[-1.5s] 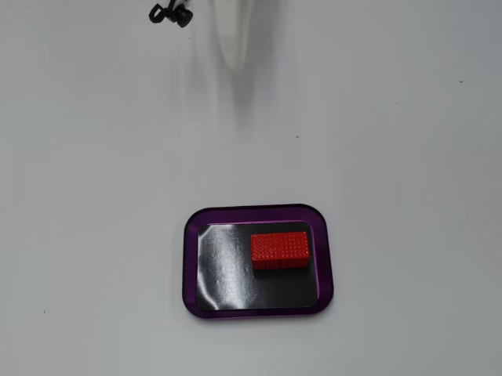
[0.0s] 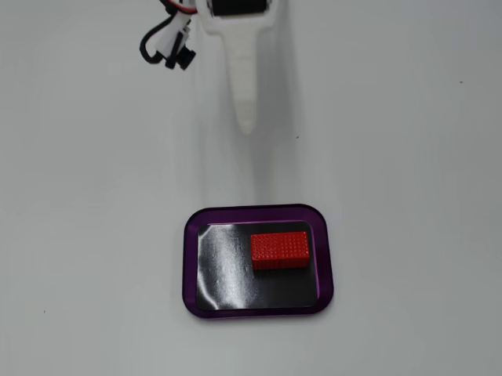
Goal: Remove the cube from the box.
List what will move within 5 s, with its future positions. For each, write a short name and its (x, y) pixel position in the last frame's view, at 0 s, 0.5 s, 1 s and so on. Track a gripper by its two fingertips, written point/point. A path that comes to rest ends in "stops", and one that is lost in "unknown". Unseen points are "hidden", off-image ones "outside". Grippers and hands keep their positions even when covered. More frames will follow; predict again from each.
red rectangular block: (280, 251) (280, 251) (280, 251) (280, 250) (280, 249) (280, 247) (280, 215) (282, 146) (274, 102) (266, 114) (265, 116)
white robot gripper: (247, 132)/(248, 128) (305, 253)/(294, 220) (297, 273)/(289, 232) (261, 279)/(260, 234) (265, 274)/(264, 234) (270, 268)/(268, 235) (270, 236)/(269, 208) (269, 166)/(268, 141) (262, 119)/(262, 100) (258, 129)/(257, 110) (257, 128)/(256, 110)

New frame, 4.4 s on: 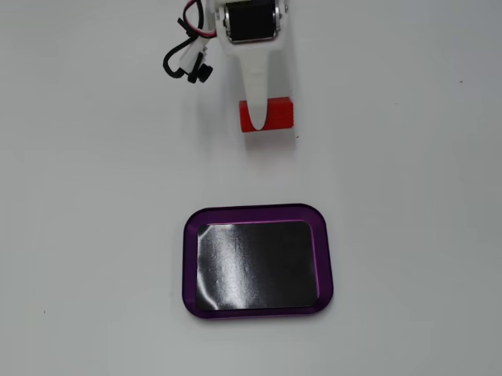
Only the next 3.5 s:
red rectangular block: (267, 114) (265, 114) (266, 124) (266, 130) stops
white robot gripper: (258, 129)/(257, 110) (257, 128)/(256, 110) outside (204, 12)/(217, 33) (236, 42)/(246, 54) (258, 62)/(264, 67) stops

